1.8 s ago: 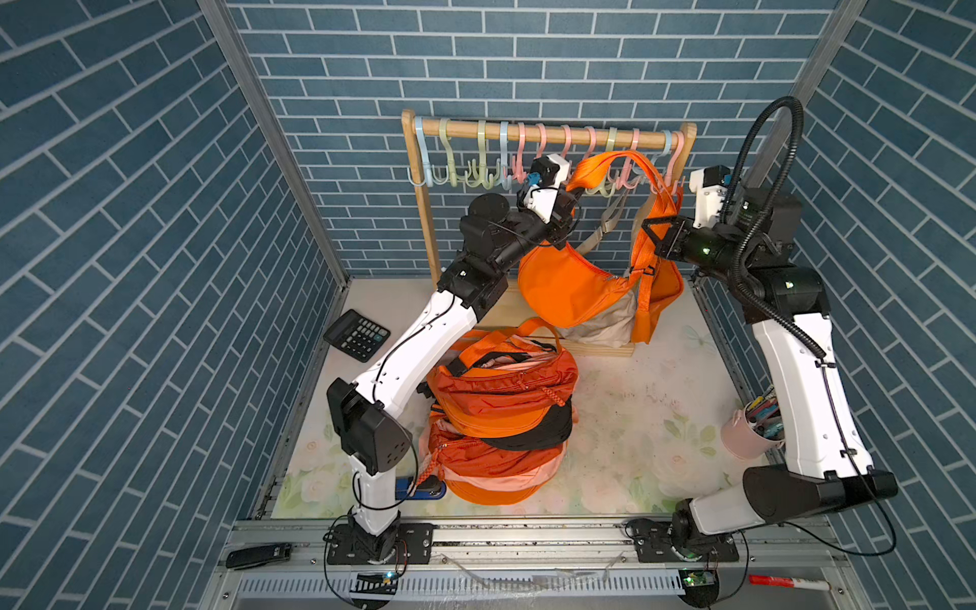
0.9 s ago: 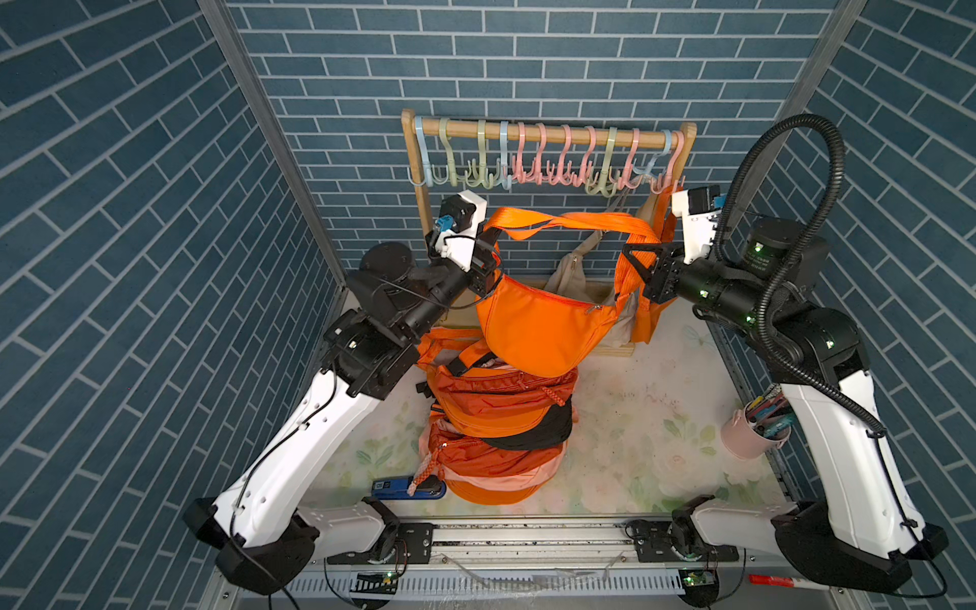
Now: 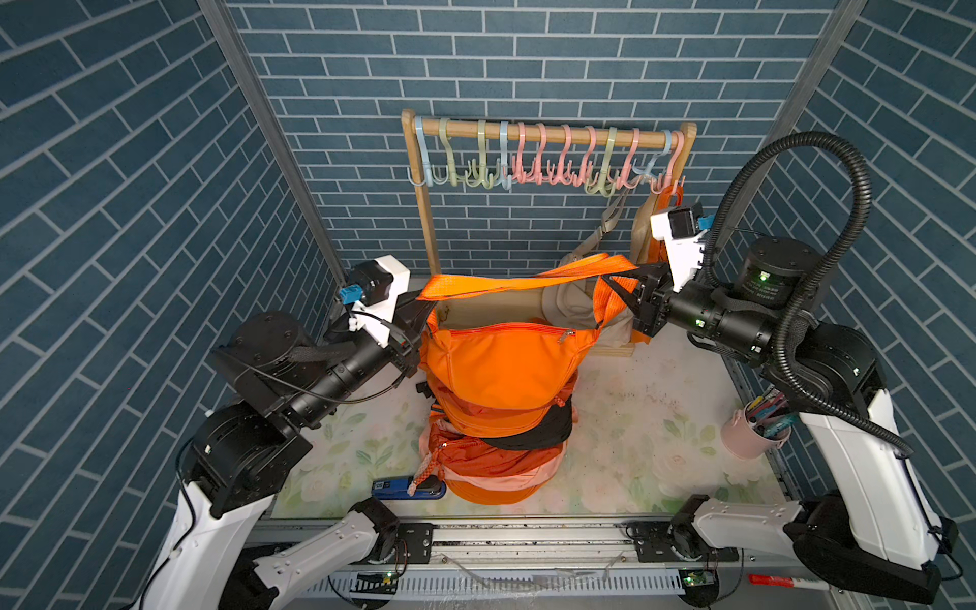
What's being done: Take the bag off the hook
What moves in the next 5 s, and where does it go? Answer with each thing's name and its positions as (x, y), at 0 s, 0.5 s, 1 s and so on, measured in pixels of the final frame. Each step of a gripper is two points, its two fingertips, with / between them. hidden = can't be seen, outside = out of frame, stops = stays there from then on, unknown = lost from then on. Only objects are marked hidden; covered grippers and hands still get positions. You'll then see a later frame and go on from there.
orange crescent bag: (508, 352) (504, 376) (501, 385) stops
left gripper: (422, 293)/(427, 297) (425, 318)/(430, 323) (438, 318)/(443, 322) (448, 315)/(453, 318) (453, 320)/(458, 323) (451, 328)/(462, 331) (451, 325)/(470, 331) (438, 311)/(460, 311) (434, 292)/(456, 287) (451, 294)/(471, 291) (465, 306)/(483, 307)
right gripper: (602, 274)/(602, 279) (583, 296)/(583, 301) (573, 297)/(573, 302) (568, 302)/(568, 307) (558, 304)/(558, 309) (549, 316)/(549, 320) (540, 319)/(548, 332) (547, 313)/(558, 330) (562, 303)/(575, 326) (591, 296)/(603, 322) (622, 287)/(630, 313)

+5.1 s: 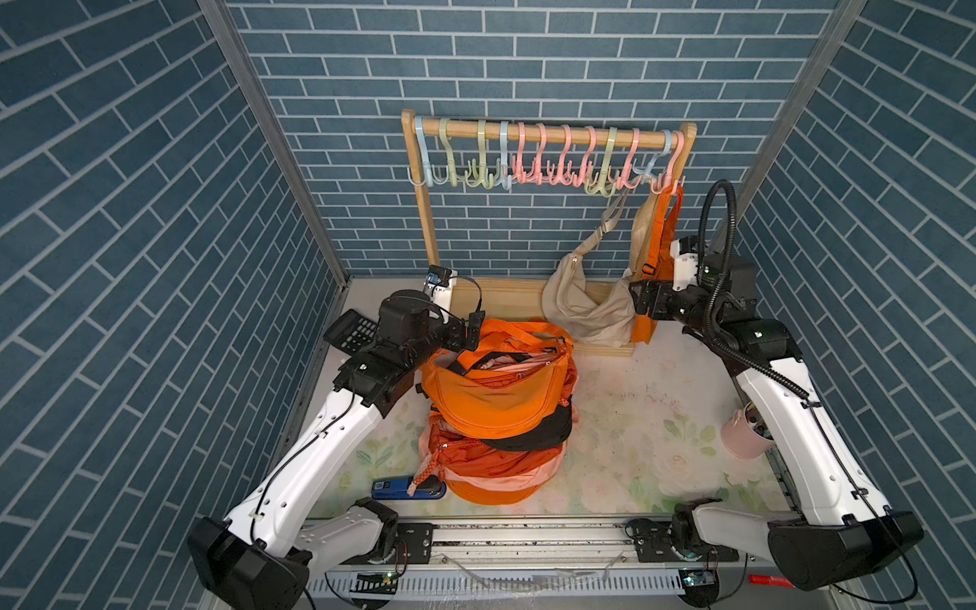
right gripper: (628, 285)/(636, 311) (622, 277)/(632, 302) (616, 269)/(628, 293) (610, 261)/(624, 284) (607, 246)/(614, 265) (612, 240)/(615, 258) (610, 245)/(613, 263) (607, 252)/(609, 269) (604, 259)/(605, 276) stops

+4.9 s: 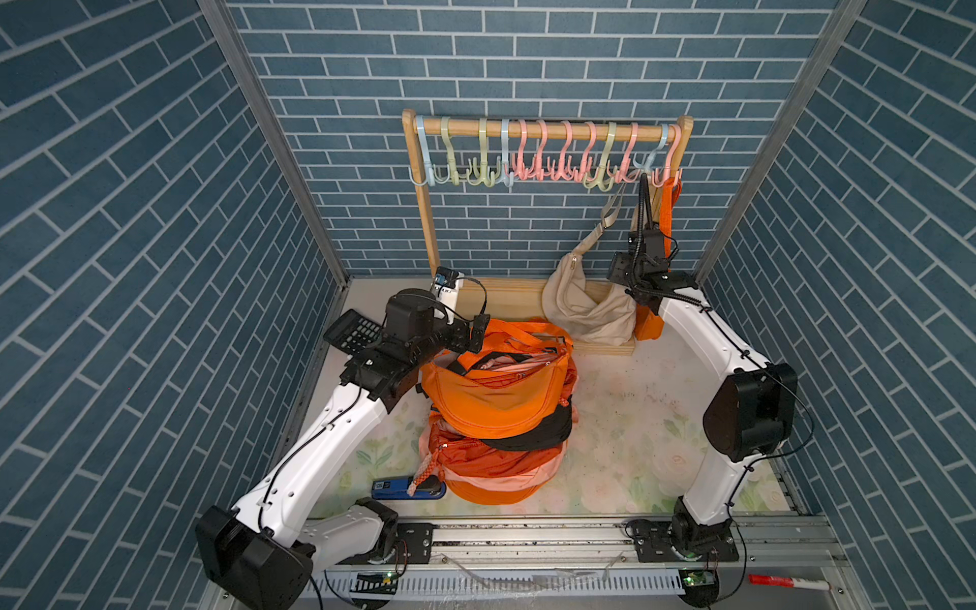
beige sling bag: (592, 302) (592, 302) (592, 302) (592, 302) (596, 302) (602, 302) (607, 302) (610, 312) (613, 324) (616, 335) (616, 344)
left gripper: (474, 313)/(491, 316) (474, 313)/(491, 316) (474, 313)/(491, 316) (474, 313)/(491, 316) (512, 287)/(529, 291) (552, 259)/(569, 265) (592, 231)/(609, 238) (597, 233)/(610, 239) (599, 237)/(608, 242) (601, 241)/(606, 245) (594, 241)/(599, 246)
right gripper: (613, 258)/(613, 274) (605, 265)/(603, 282) (602, 260)/(601, 276) (604, 271)/(601, 286) (612, 275)/(609, 292) (621, 279)/(619, 298) (629, 283)/(628, 303) (632, 293)/(635, 315) (634, 303)/(641, 328) (636, 313)/(648, 341) (627, 305)/(640, 332)

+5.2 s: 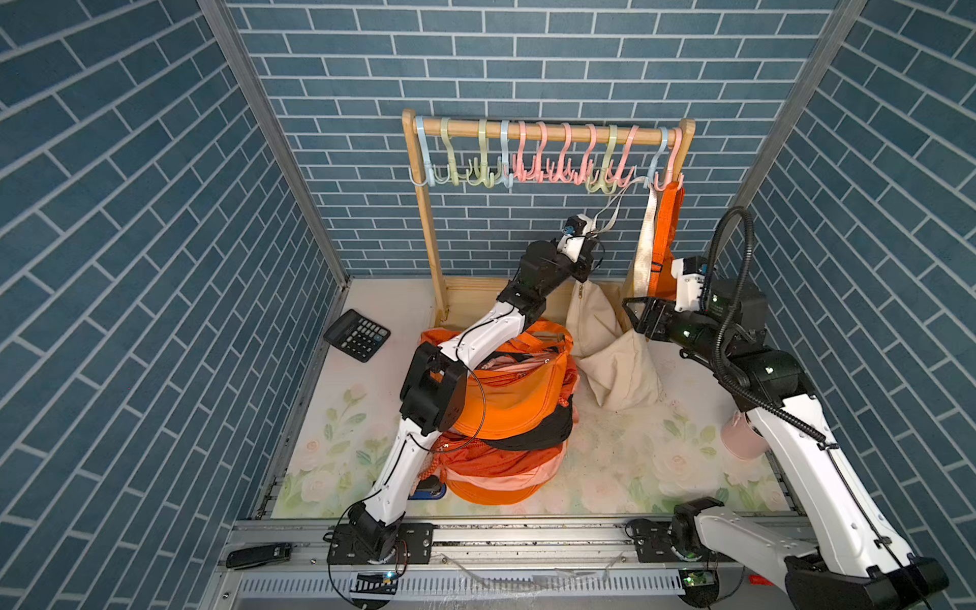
beige sling bag: (616, 348) (613, 348) (613, 348) (612, 347) (612, 345) (611, 343) (606, 334) (602, 320) (599, 300) (611, 311) (603, 321)
left gripper: (592, 241)/(596, 246) (586, 239)/(590, 244) (586, 241)/(590, 246) (586, 242)/(590, 247) (586, 239)/(591, 243) (587, 234)/(592, 238) (586, 224)/(591, 229) (584, 208)/(588, 213) (588, 190)/(592, 195) (599, 185)/(603, 189) (579, 184)/(584, 189)
right gripper: (624, 300)/(636, 328) (627, 241)/(637, 267) (630, 220)/(639, 239) (627, 214)/(635, 232) (630, 219)/(635, 230) (635, 223)/(637, 230) (641, 217)/(642, 223) (651, 202)/(652, 208) (676, 179)/(676, 185) (712, 171)/(712, 177) (726, 181)/(726, 187)

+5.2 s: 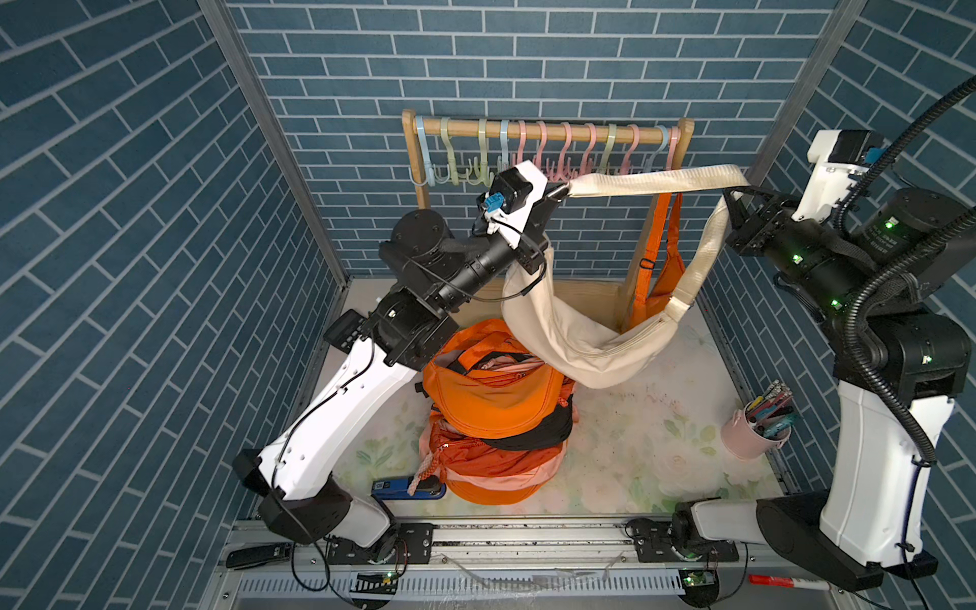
beige sling bag: (595, 323) (586, 352) (549, 364) (518, 372) (503, 372) (498, 374) (496, 369) (495, 364) (496, 358) stops
left gripper: (564, 186)/(569, 191) (531, 227)/(535, 232) (459, 244)/(464, 248) (403, 250)/(408, 255) (387, 239)/(392, 246) (398, 243)/(403, 248) (421, 252)/(425, 256) (444, 261)/(448, 265) (448, 273)/(453, 276) (446, 282)/(455, 285) (442, 284)/(462, 286)
right gripper: (724, 189)/(724, 195) (724, 230)/(724, 236) (648, 223)/(648, 229) (597, 216)/(597, 221) (602, 212)/(602, 217) (602, 220)/(602, 225) (584, 231)/(584, 236) (566, 243)/(566, 247) (556, 257)/(556, 261) (550, 270)/(551, 276) (551, 275)/(554, 287)

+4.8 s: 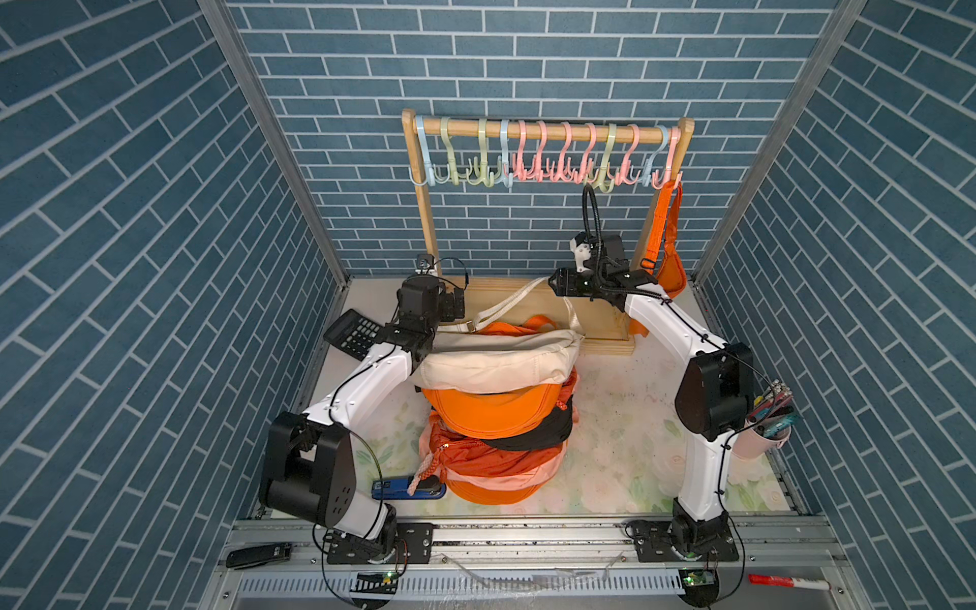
orange bag with black buckle: (659, 278) (659, 278) (659, 278) (659, 278) (659, 278) (659, 278) (659, 278) (659, 278) (658, 278) (652, 280) (639, 285)
left gripper: (444, 284)/(464, 287) (452, 307)/(471, 307) (467, 340)/(485, 338) (474, 349)/(493, 346) (470, 320)/(491, 317) (493, 285)/(514, 281) (563, 282)/(584, 281) (619, 287)/(638, 289) (642, 288)/(659, 292) (643, 271)/(656, 276) (636, 260)/(646, 265)
right gripper: (549, 278)/(551, 284) (555, 278)/(559, 292) (561, 284)/(567, 300) (572, 280)/(580, 301) (592, 264)/(601, 290) (624, 265)/(634, 293) (663, 270)/(671, 297) (690, 271)/(697, 295) (693, 265)/(698, 290) (693, 261)/(698, 287) (687, 252)/(695, 280)

